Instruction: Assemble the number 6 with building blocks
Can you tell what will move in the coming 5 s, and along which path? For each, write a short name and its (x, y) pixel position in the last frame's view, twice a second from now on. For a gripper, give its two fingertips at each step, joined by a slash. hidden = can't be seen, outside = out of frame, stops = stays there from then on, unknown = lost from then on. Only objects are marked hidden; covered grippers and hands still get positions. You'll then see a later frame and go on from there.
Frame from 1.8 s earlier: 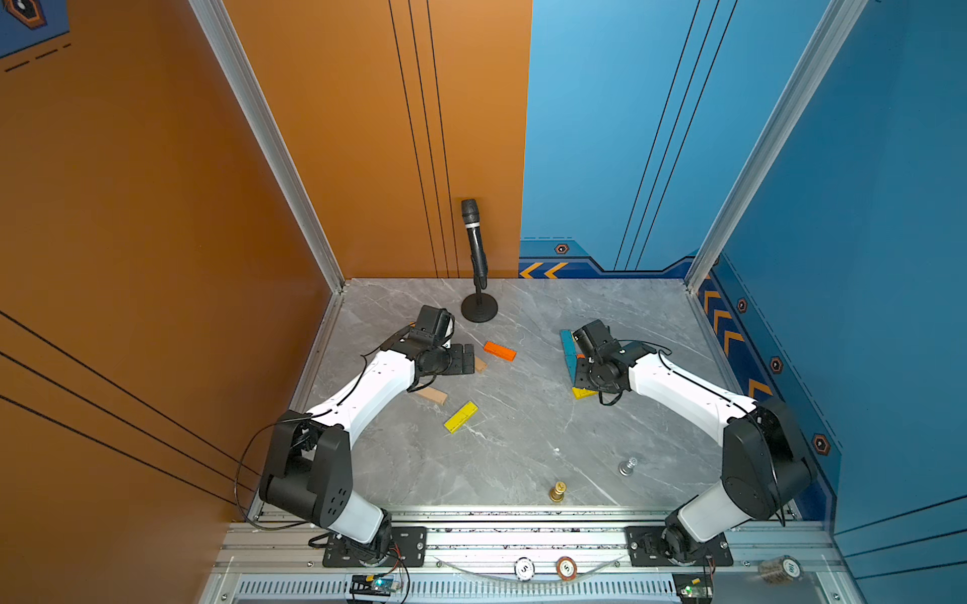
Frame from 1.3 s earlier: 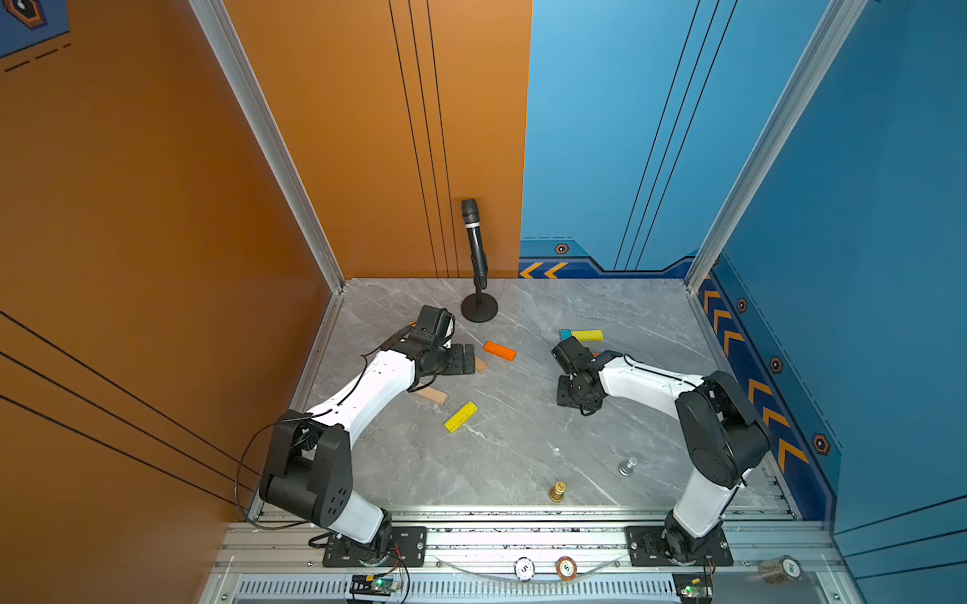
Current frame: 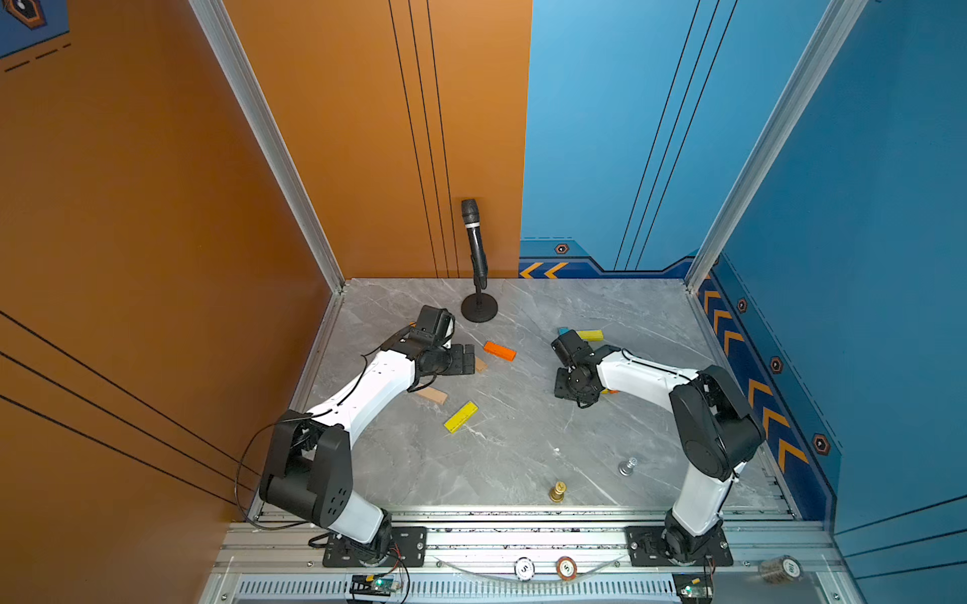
robot's left gripper: (440, 364)/(474, 362) (440, 364)/(474, 362) (440, 364)/(474, 362) (440, 363)/(475, 361) (440, 363)/(475, 361) (440, 363)/(475, 361) (441, 363)/(477, 362) (486, 354)/(517, 358) (502, 350)/(529, 352) (479, 351)/(507, 351) (484, 360)/(512, 362)
robot's right gripper: (560, 392)/(577, 395) (603, 353)/(620, 362) (611, 365)/(626, 376) (612, 371)/(626, 382) (605, 374)/(619, 386) (605, 372)/(619, 383) (600, 324)/(617, 331) (578, 318)/(594, 322) (564, 317)/(579, 320) (564, 347)/(580, 348) (563, 352)/(579, 352)

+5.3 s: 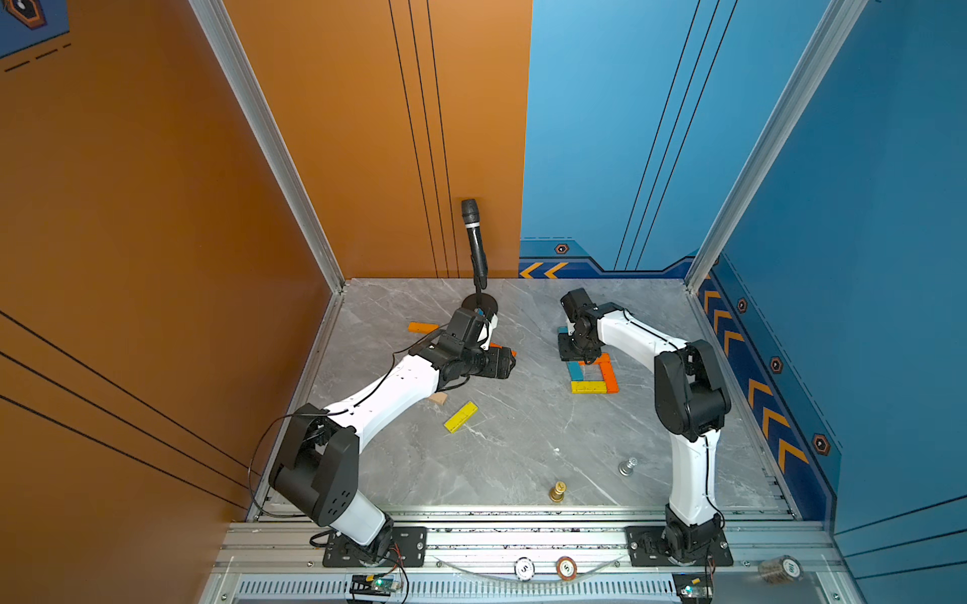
robot's right gripper: (563, 357)/(578, 356) (563, 366)/(579, 365) (567, 371)/(580, 371) (568, 371)/(579, 372) (568, 372)/(580, 373) (576, 348)/(594, 350) (594, 344)/(617, 345) (589, 356)/(612, 353) (590, 360)/(614, 353) (589, 368)/(612, 359) (588, 369)/(610, 360)

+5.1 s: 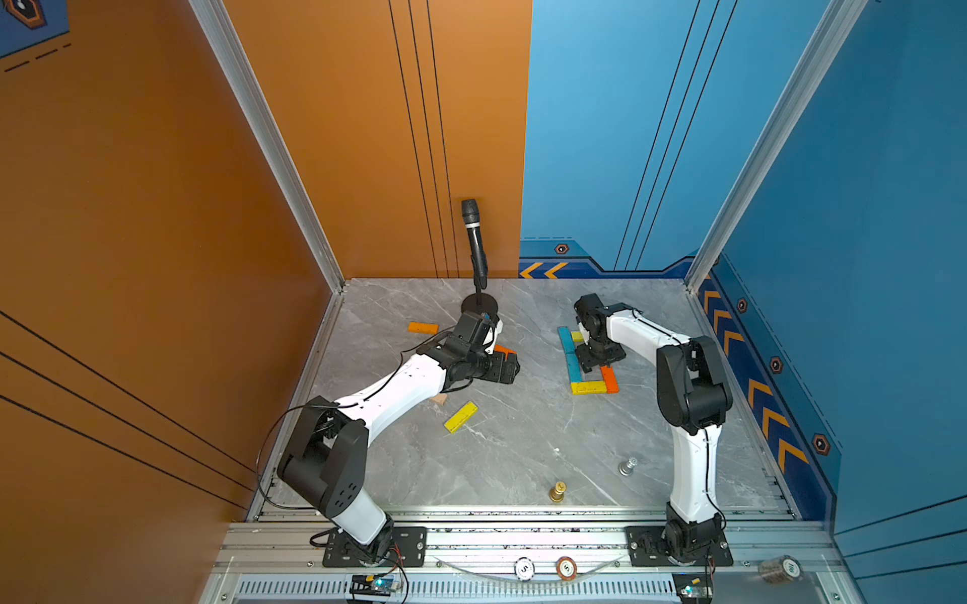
robot's left gripper: (488, 364)/(519, 369) (488, 363)/(520, 368) (488, 364)/(520, 369) (491, 366)/(522, 371) (487, 359)/(519, 364) (469, 360)/(502, 362) stops
robot's right gripper: (588, 369)/(610, 360) (587, 364)/(610, 357) (589, 360)/(612, 355) (601, 343)/(621, 346) (577, 333)/(596, 335) (550, 325)/(567, 323) (535, 327)/(549, 325) (537, 335)/(551, 334) (541, 334)/(557, 333) stops

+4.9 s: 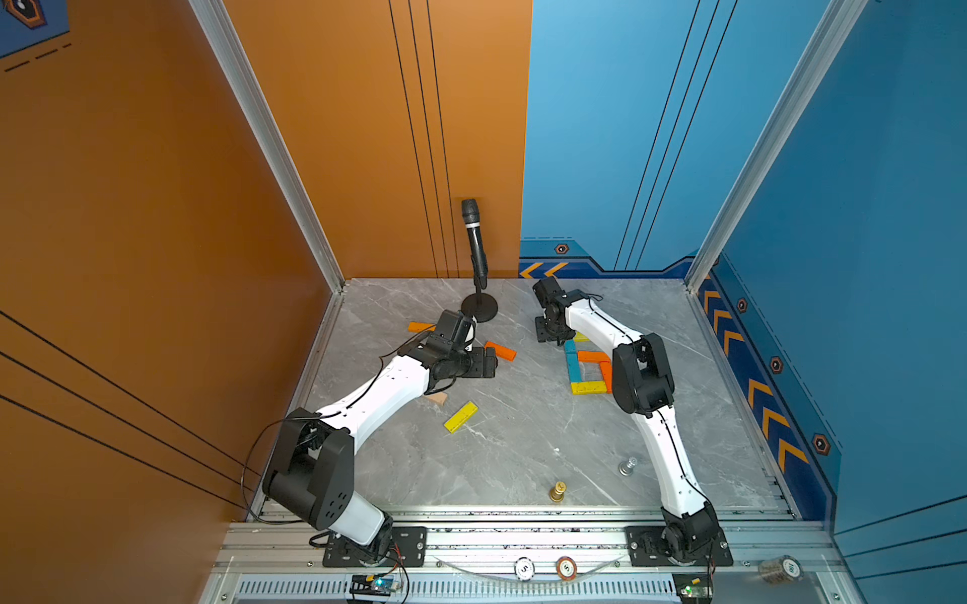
robot's right gripper: (543, 336)/(560, 335) (559, 323)/(576, 324) (601, 348)/(619, 352) (597, 354)/(617, 357) (589, 356)/(611, 354) (590, 355)/(613, 352) (583, 349)/(605, 347) stops

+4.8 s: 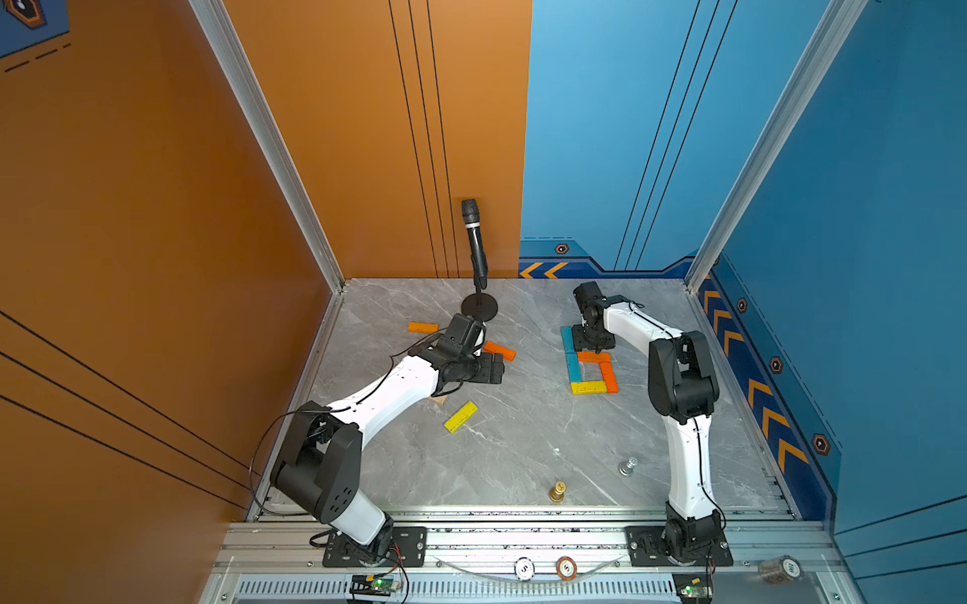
robot's right gripper: (579, 347)/(601, 345) (579, 347)/(601, 345) (579, 349)/(600, 347) (579, 347)/(601, 346) (594, 329)/(614, 333) (598, 340)/(613, 343) (599, 344)/(612, 347) (598, 349)/(610, 351) (597, 350)/(609, 353) (592, 336)/(608, 338) (580, 344)/(595, 344)

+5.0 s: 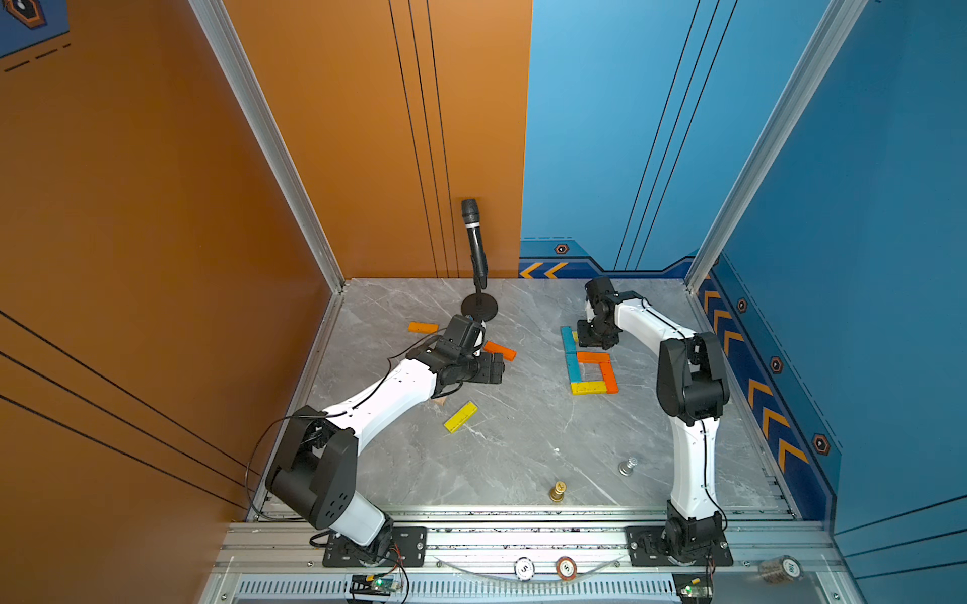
robot's left gripper: (471, 366)/(504, 369) (471, 367)/(504, 369) (471, 366)/(503, 368) (470, 366)/(503, 368) (470, 366)/(503, 368) (470, 368)/(502, 370) (469, 368)/(502, 369) (469, 367)/(501, 369) (469, 367)/(501, 369) (460, 367)/(494, 367) (429, 374)/(464, 368)
robot's right gripper: (580, 344)/(596, 344) (580, 348)/(594, 347) (577, 346)/(591, 345) (585, 342)/(599, 342) (591, 362)/(599, 362) (589, 370)/(590, 370) (586, 370)/(587, 370) (584, 367)/(585, 367) (583, 366)/(584, 366) (563, 341)/(577, 341) (512, 352)/(532, 343)

